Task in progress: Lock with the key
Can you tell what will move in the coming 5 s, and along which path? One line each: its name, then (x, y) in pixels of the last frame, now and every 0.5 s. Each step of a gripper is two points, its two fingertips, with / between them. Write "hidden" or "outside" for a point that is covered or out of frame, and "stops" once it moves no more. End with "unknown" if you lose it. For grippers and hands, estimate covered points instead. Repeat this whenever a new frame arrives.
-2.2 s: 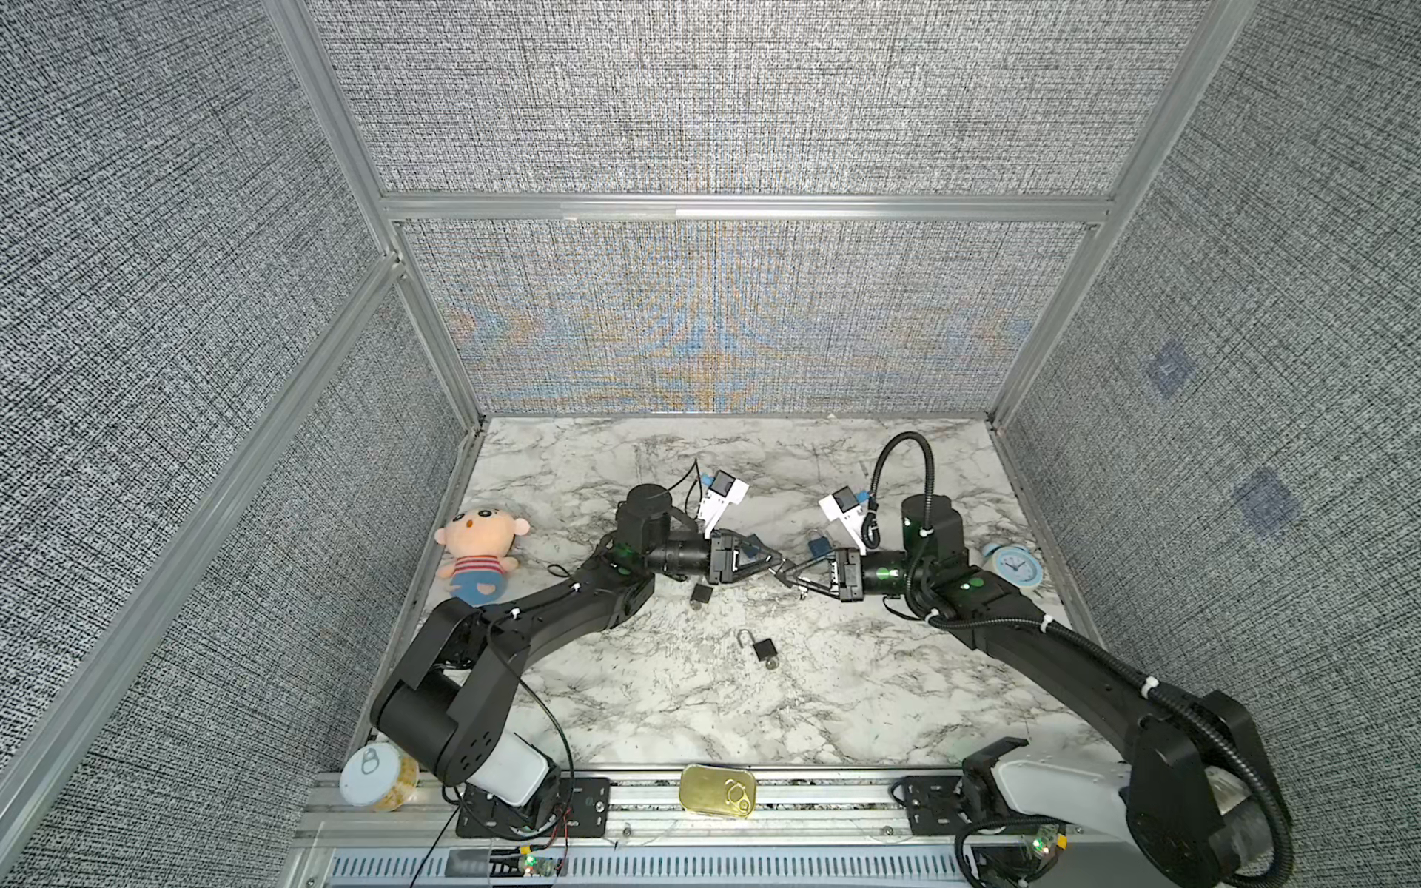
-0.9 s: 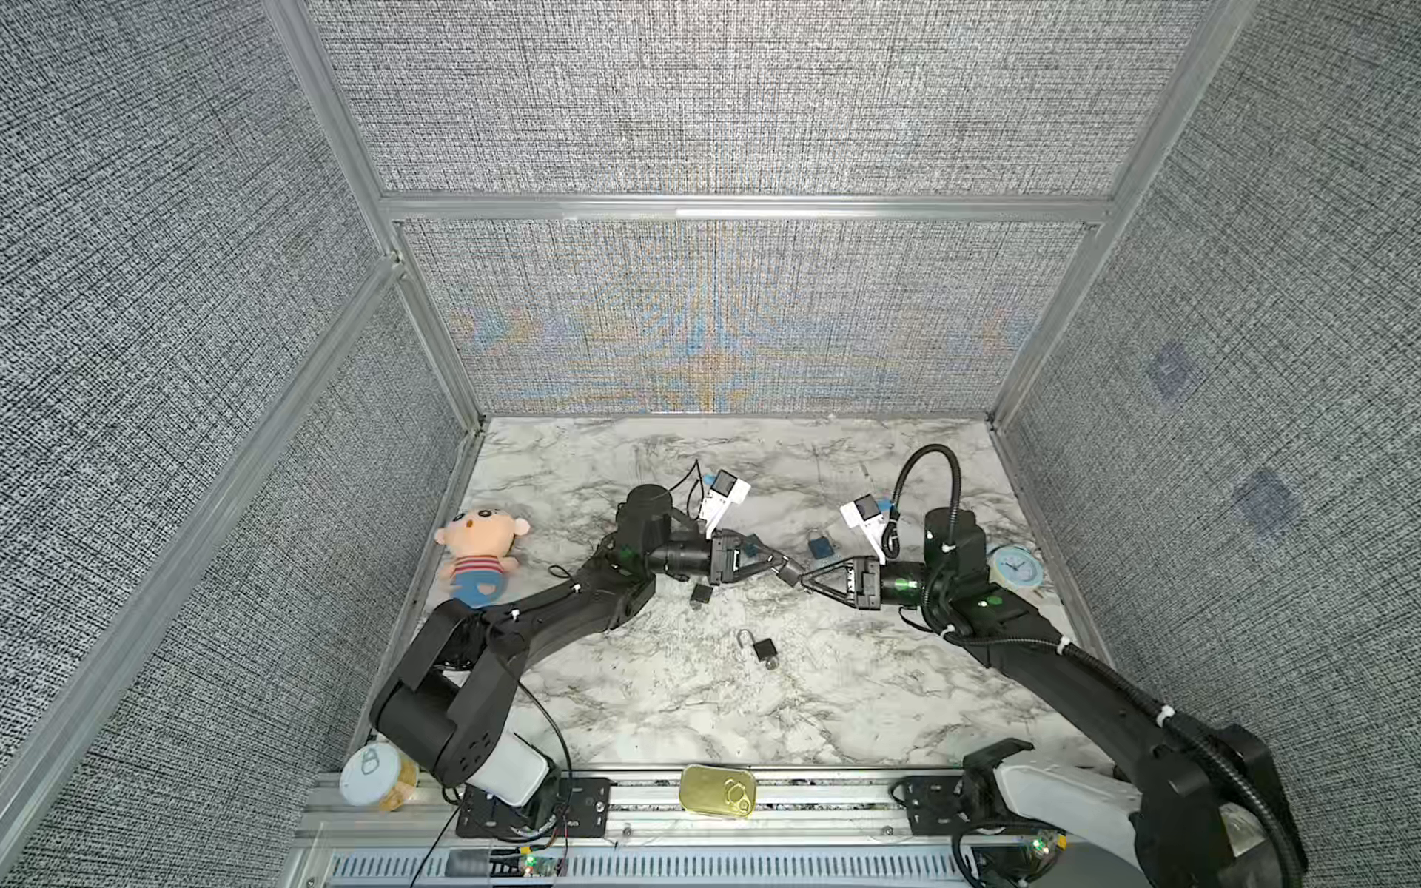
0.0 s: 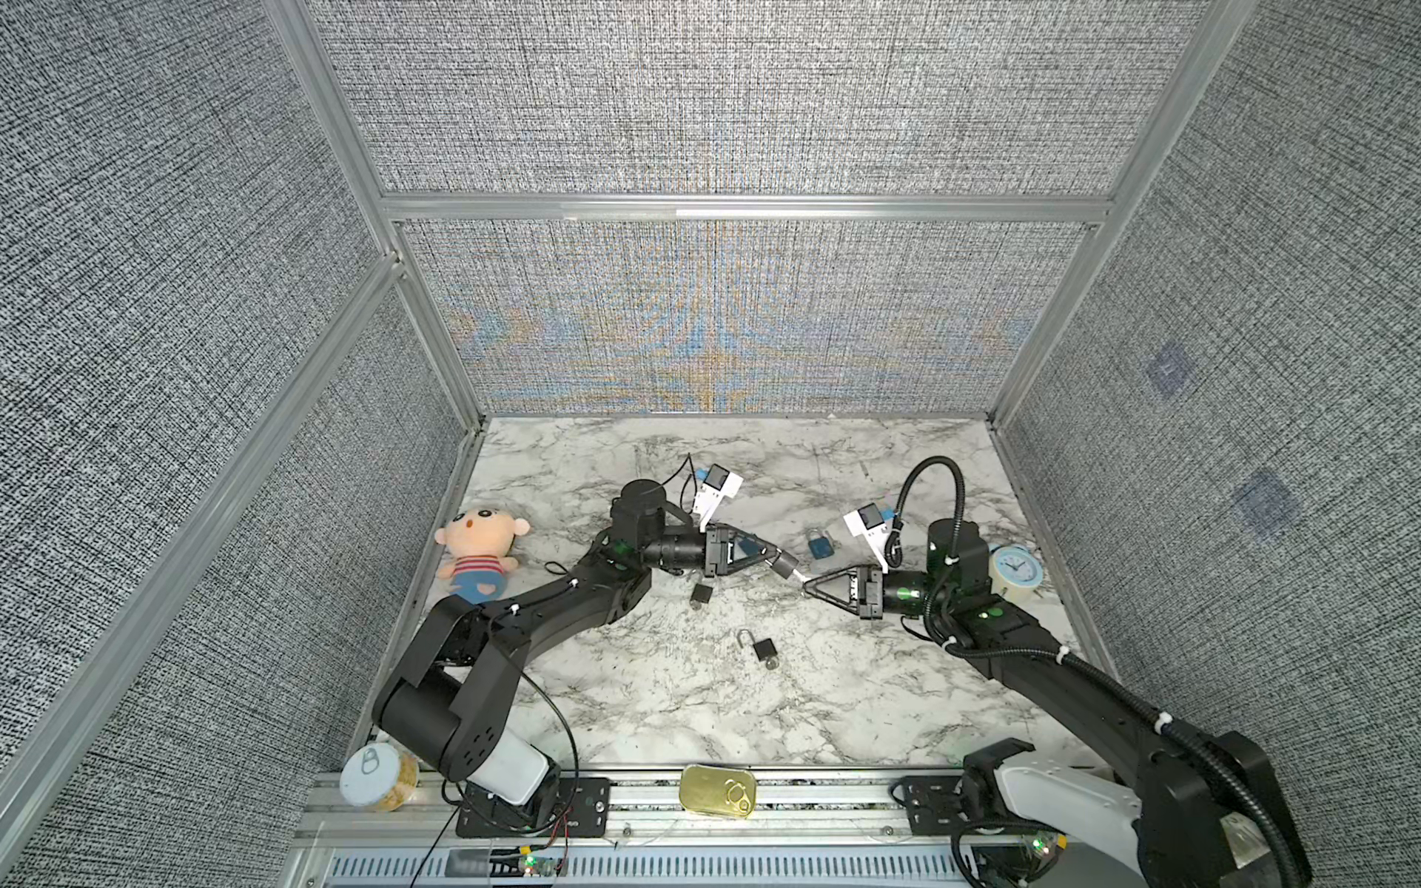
black padlock: (782, 566) (784, 561) (813, 587) (833, 603) (846, 614) stops
silver key of black padlock: (799, 579) (823, 569) (862, 559) (870, 559) (870, 559) (873, 562) (878, 571) (873, 587) (864, 603) stops
robot's left gripper: (775, 550)/(775, 550) (772, 545)/(772, 545) (813, 577)/(814, 577) (836, 592)/(837, 592) (852, 602)/(852, 602) (854, 609)/(857, 610) (846, 602)/(854, 604) (830, 571)/(840, 572) (808, 543)/(818, 544) stops
robot's right gripper: (806, 586)/(806, 586) (826, 574)/(826, 574) (871, 563)/(871, 563) (876, 560)/(876, 560) (876, 564)/(876, 564) (878, 564)/(878, 564) (883, 574)/(883, 574) (877, 590)/(878, 591) (866, 610)/(866, 610) stops

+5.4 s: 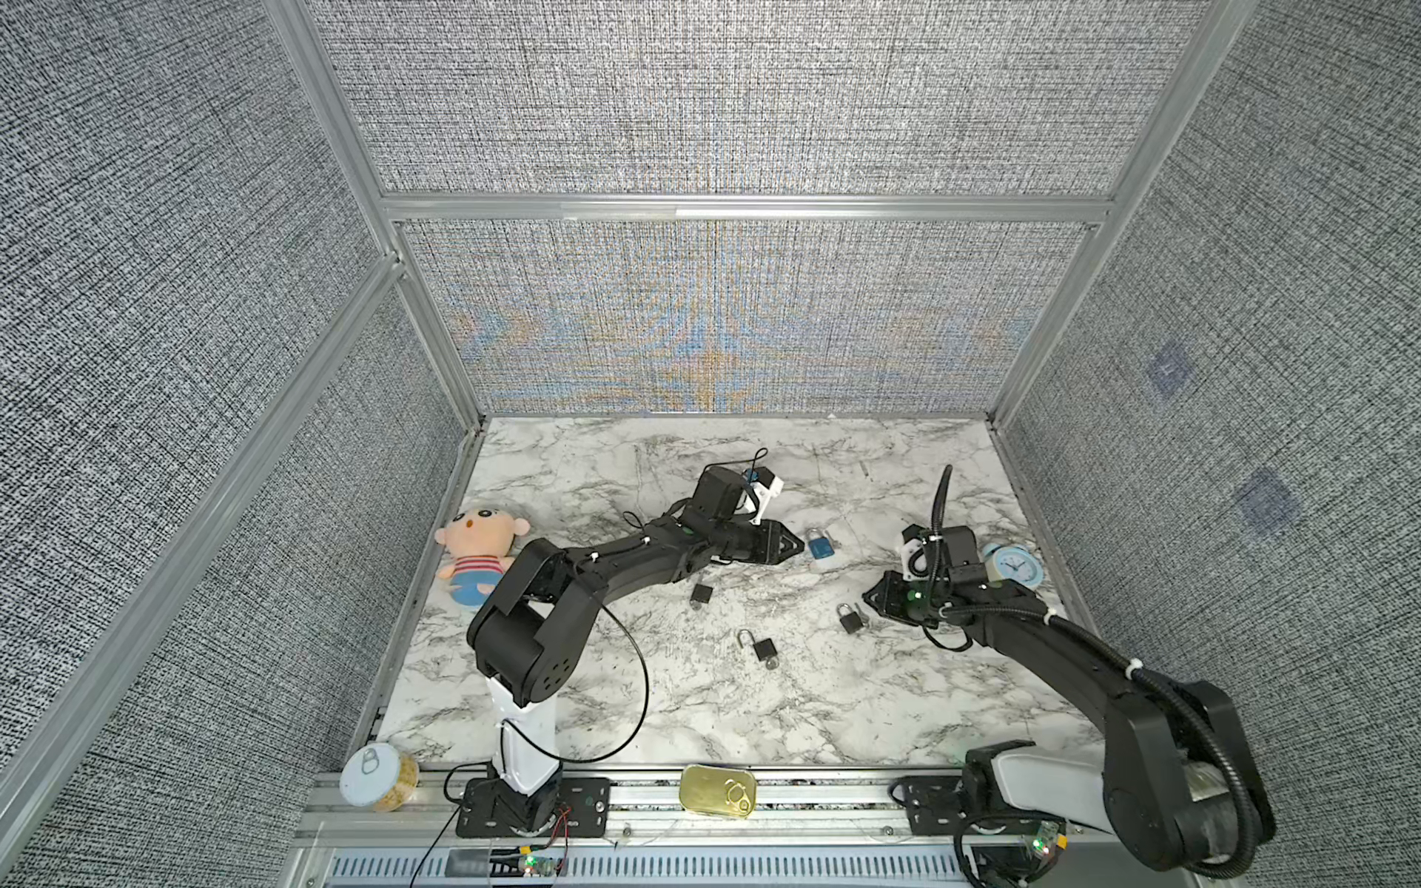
robot's left gripper: (794, 546)/(803, 547) (753, 539)/(762, 538) (709, 536)/(718, 534) (700, 532)/(710, 532) (698, 536)/(708, 536) (698, 540)/(708, 540) (697, 541)/(707, 541) (696, 541)/(706, 541) (704, 542)/(713, 541) (711, 541)/(721, 540) (718, 540)/(727, 539)
robot's right gripper: (865, 598)/(874, 601) (840, 566)/(850, 567) (782, 547)/(795, 545) (750, 541)/(771, 536) (743, 540)/(764, 534) (745, 547)/(763, 541) stops

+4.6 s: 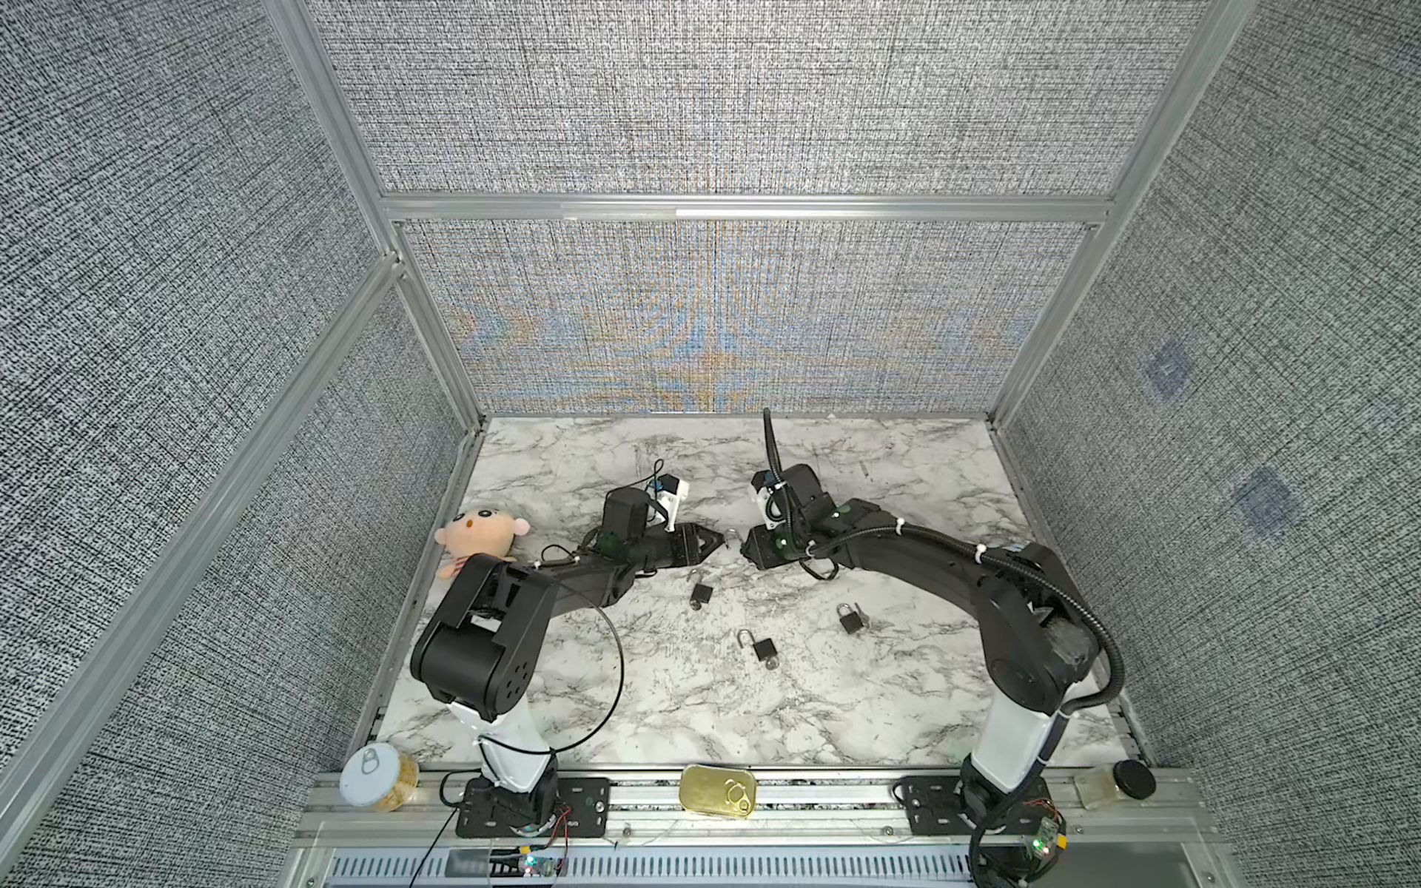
blue padlock: (744, 548) (742, 548) (739, 548) (739, 548) (737, 548) (734, 539) (737, 530) (743, 527) (745, 520) stops
silver key of blue padlock: hidden hidden hidden hidden (742, 568) (742, 560) (746, 551) (752, 547) (754, 540) hidden hidden
robot's left gripper: (713, 540)/(722, 539) (720, 538)/(728, 537) (723, 536)/(730, 535) (725, 536)/(731, 534) (727, 537)/(728, 537) (725, 523)/(726, 523) (724, 510)/(726, 510) (734, 511)/(735, 510) (736, 503)/(737, 503) stops
robot's right gripper: (747, 550)/(762, 546) (745, 550)/(759, 546) (744, 549)/(758, 546) (742, 549)/(757, 545) (737, 550)/(754, 545) (758, 550)/(776, 548) (769, 575)/(787, 570) (759, 560)/(777, 553) (748, 546)/(767, 539) (744, 533)/(760, 527) (746, 529)/(757, 525)

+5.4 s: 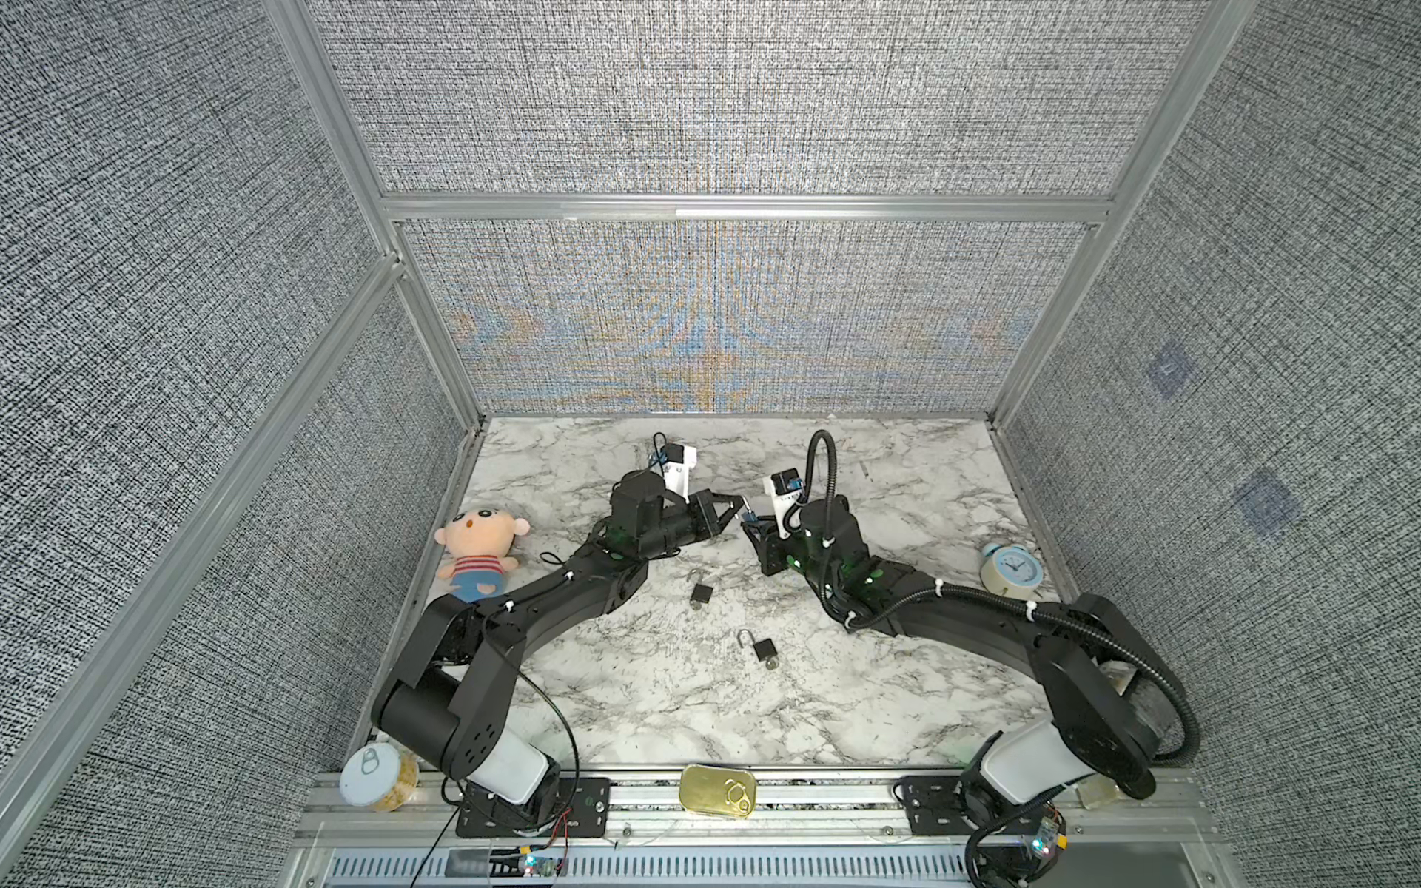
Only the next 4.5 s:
blue padlock: (750, 517) (748, 517) (764, 519) (777, 549) (778, 567) stops
robot's left gripper: (739, 501)/(741, 501) (740, 502)/(741, 502) (733, 500)/(743, 498) (730, 510)/(740, 513) (755, 538)/(764, 543) stops
robot's right gripper: (746, 523)/(758, 519) (750, 523)/(753, 522) (765, 527)/(768, 526) (785, 558)/(786, 558) (779, 575)/(780, 574) stops

